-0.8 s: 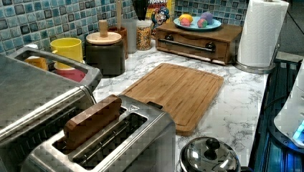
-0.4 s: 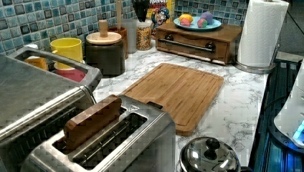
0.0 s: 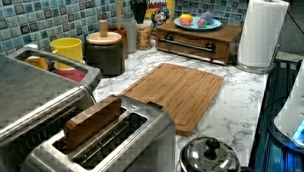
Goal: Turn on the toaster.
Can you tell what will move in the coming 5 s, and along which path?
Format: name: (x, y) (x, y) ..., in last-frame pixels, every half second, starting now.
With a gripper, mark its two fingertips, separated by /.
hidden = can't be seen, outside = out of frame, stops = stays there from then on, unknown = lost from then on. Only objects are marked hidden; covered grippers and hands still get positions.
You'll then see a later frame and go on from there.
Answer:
brown toy bread slice: (93, 125) (93, 125) (93, 125) (93, 125) (93, 125) (93, 125) (93, 125) (93, 129) (94, 134) (94, 140) (93, 146)
black robot gripper: (139, 24)/(142, 23) (128, 44)/(131, 43) (136, 69)/(139, 68) (155, 75)/(158, 74) (163, 85)/(165, 84) (156, 89)/(158, 88) (148, 93)/(151, 92) (156, 109)/(159, 107) (156, 112)/(158, 111) (154, 119)/(157, 117) (152, 124)/(155, 123)

